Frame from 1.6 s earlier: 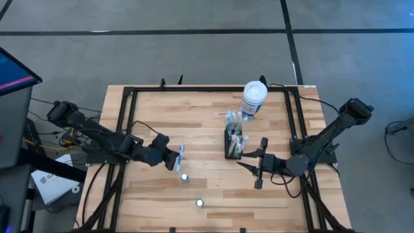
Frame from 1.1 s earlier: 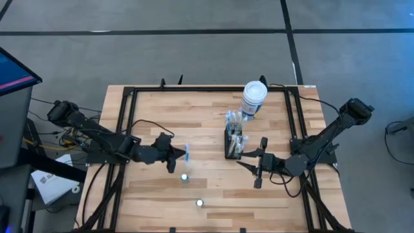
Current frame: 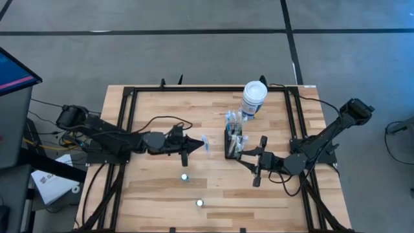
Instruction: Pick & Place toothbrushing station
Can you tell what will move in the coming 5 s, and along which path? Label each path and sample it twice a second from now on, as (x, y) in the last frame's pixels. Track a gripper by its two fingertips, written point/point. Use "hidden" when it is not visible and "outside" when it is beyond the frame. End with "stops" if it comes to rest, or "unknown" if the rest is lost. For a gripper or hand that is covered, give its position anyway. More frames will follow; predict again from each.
wrapped blue toothbrush: (206, 144) (215, 143) (225, 141) (231, 140) (233, 141) (235, 142) (233, 143) (232, 144) (233, 146) stops
robot's left gripper: (204, 143)/(204, 143) (212, 141)/(212, 141) (227, 140)/(227, 140) (230, 138)/(230, 138) (235, 138)/(235, 138) (235, 140)/(235, 140) (230, 144)/(230, 144) (229, 145)/(229, 145) (228, 146)/(229, 147) (228, 146)/(229, 149) (228, 147)/(229, 151)

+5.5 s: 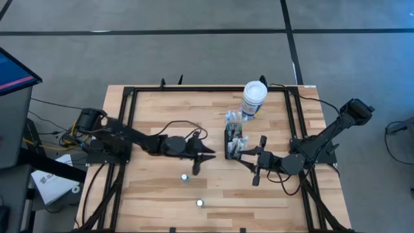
small white-capped mouthwash bottle: (185, 178) (185, 178) (185, 178) (185, 178) (185, 178) (185, 178) (185, 178) (185, 178) (187, 175) (191, 171) (194, 166)
robot's left gripper: (217, 152)/(217, 156) (199, 170)/(198, 174) (191, 176)/(190, 180) (189, 176)/(188, 185) (187, 174)/(187, 183) (186, 173)/(186, 181) (186, 173)/(186, 181) (187, 173)/(187, 181) (187, 174)/(187, 180) (187, 174)/(188, 179) (194, 163)/(195, 167)

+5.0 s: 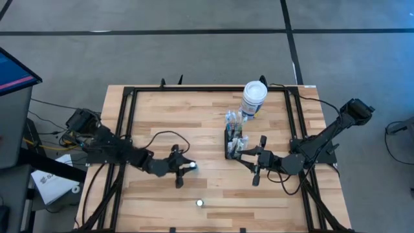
small white-capped mouthwash bottle: (194, 166) (205, 151) (211, 141) (218, 133) (227, 131) (230, 133) (230, 133) stops
robot's left gripper: (194, 163)/(195, 167) (206, 148)/(207, 152) (212, 137)/(213, 141) (218, 129)/(219, 133) (228, 127)/(229, 131) (232, 128)/(233, 132) (232, 130)/(233, 134) (232, 131)/(232, 135) stops
robot's right gripper: (236, 158)/(237, 152) (236, 158)/(237, 152) (235, 156)/(237, 150) (233, 148)/(235, 142) stops

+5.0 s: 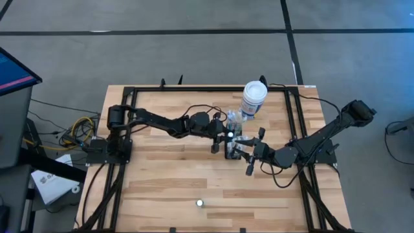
robot's left gripper: (233, 134)/(233, 138) (233, 135)/(233, 140) (233, 136)/(233, 140) (233, 136)/(233, 141) (226, 136)/(226, 141) (213, 151)/(212, 156) (204, 176)/(202, 180) (198, 191)/(196, 195) (199, 195)/(197, 201) (199, 197)/(195, 207) (202, 198)/(199, 208)

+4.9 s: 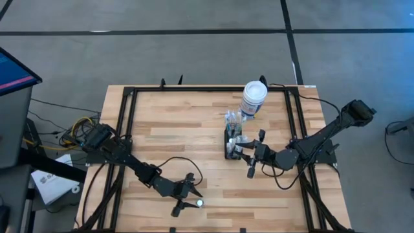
small white-capped mouthwash bottle: (200, 203) (200, 203) (200, 201) (203, 191) (205, 181) (208, 167) (212, 148) (215, 137) (221, 129) (228, 131) (231, 132)
robot's left gripper: (202, 198)/(198, 208) (204, 200)/(201, 209) (203, 201)/(201, 208) (203, 202)/(202, 206) (207, 187)/(206, 191) (211, 165)/(211, 169) (214, 146)/(215, 150) (216, 134)/(217, 138) (223, 126)/(223, 130) (228, 127)/(228, 130) (234, 129)/(234, 133)

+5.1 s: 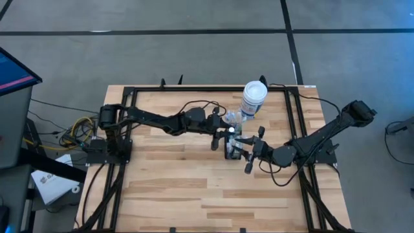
robot's left gripper: (234, 129)/(234, 133) (234, 129)/(234, 133) (234, 130)/(234, 134) (234, 133)/(234, 137) (234, 134)/(234, 138) (234, 134)/(234, 138) (235, 135)/(234, 139) (220, 137)/(220, 142) (180, 140)/(179, 145) (171, 131)/(171, 135) (171, 137)/(170, 141)
robot's right gripper: (233, 145)/(235, 140) (233, 145)/(235, 140) (233, 145)/(235, 140) (233, 145)/(235, 140) (233, 145)/(235, 140) (233, 145)/(235, 140) (233, 145)/(235, 140) (238, 149)/(239, 143) (260, 134)/(262, 129) (272, 127)/(273, 121) (262, 134)/(263, 130)

